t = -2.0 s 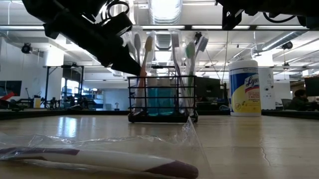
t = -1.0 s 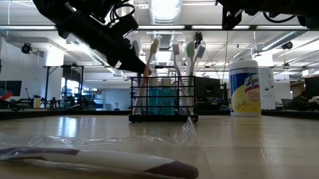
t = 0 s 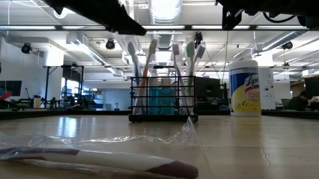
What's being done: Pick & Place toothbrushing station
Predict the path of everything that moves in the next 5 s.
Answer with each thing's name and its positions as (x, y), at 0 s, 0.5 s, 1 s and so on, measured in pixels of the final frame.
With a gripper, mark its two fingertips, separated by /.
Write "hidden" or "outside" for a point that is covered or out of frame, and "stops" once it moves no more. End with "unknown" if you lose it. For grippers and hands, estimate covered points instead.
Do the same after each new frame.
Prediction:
robot's left gripper: (140, 28)/(141, 27) outside outside (71, 3)/(71, 3) (72, 18)/(72, 18) (68, 43)/(68, 43) (68, 48)/(68, 48) stops
robot's right gripper: outside outside (209, 7)/(209, 7) (241, 2)/(241, 2) (255, 12)/(255, 12) (254, 26)/(254, 26) (250, 43)/(249, 43) (249, 40)/(249, 40) (230, 18)/(230, 18) outside outside

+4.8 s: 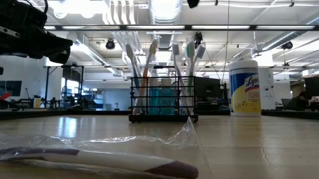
purple and white wrapped toothbrush: (92, 159) (92, 159) (92, 159) (92, 159) (92, 159) (92, 159) (92, 159) (92, 159) (93, 149) (95, 123) (74, 30)
robot's right gripper: outside outside outside outside/(50, 1) (36, 13)/(79, 46) (34, 92)/(86, 107) (47, 134)/(98, 135) (50, 161)/(100, 155) (91, 171)/(109, 166) (112, 172)/(117, 169) (60, 25)/(65, 30)

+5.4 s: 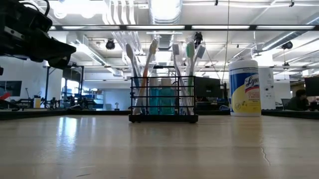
purple and white wrapped toothbrush: hidden hidden hidden hidden hidden (282, 5) (270, 12) (256, 22) (247, 29) (246, 31) (245, 27)
robot's left gripper: (72, 53)/(71, 52) (73, 46)/(72, 45) (76, 39)/(75, 39) (76, 40)/(75, 39) (80, 43)/(80, 43) (81, 45)/(80, 44) (81, 44)/(80, 44) (81, 45)/(80, 44) (80, 46)/(80, 46) (81, 48)/(81, 47) (81, 50)/(81, 50)
robot's right gripper: outside outside outside outside outside outside outside (261, 15)/(261, 15) (255, 33)/(255, 33) stops

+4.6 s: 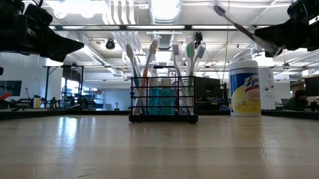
purple and white wrapped toothbrush: (246, 31) (245, 27) (255, 18) (262, 9) hidden hidden hidden hidden hidden hidden hidden
robot's left gripper: (81, 47)/(81, 47) (82, 50)/(81, 49) (84, 18)/(84, 18) outside outside outside outside outside outside outside outside
robot's right gripper: (255, 33)/(255, 33) (255, 32)/(255, 32) (257, 16)/(257, 16) outside outside outside outside outside outside outside outside

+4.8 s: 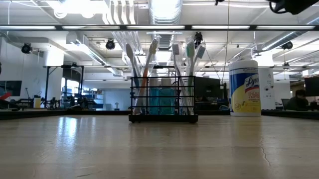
purple and white wrapped toothbrush: hidden hidden (119, 4) (104, 11) (89, 19) (86, 20) (86, 21) (86, 18) (85, 14) (85, 9) (111, 17)
robot's left gripper: outside outside outside (83, 1)/(82, 0) (77, 11)/(77, 11) (77, 13)/(76, 12) (77, 14)/(77, 13) (77, 13)/(76, 13) (76, 12)/(76, 12) (72, 2)/(71, 1) outside
robot's right gripper: outside outside outside (248, 13)/(248, 13) (249, 10)/(249, 10) (244, 25)/(244, 25) (241, 30)/(241, 30) (247, 16)/(247, 16) (251, 4)/(248, 8) (250, 7)/(248, 9) (250, 7)/(248, 9)

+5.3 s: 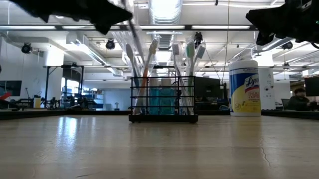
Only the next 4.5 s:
purple and white wrapped toothbrush: (131, 23) (140, 36) (138, 52) (145, 72) (144, 80) (144, 78) (144, 78) (143, 79) stops
robot's left gripper: (128, 11)/(128, 10) (138, 25)/(138, 25) (136, 38)/(137, 38) (147, 56)/(147, 56) (146, 66)/(146, 66) (147, 67)/(147, 67) (149, 63)/(149, 63) (149, 62)/(149, 62) (148, 64)/(148, 63) (143, 49)/(143, 48)
robot's right gripper: (248, 13)/(246, 15) (248, 14)/(246, 16) (248, 14)/(246, 16) (248, 14)/(246, 16) (248, 14)/(246, 16) (248, 14)/(246, 16) (243, 18)/(242, 20) stops

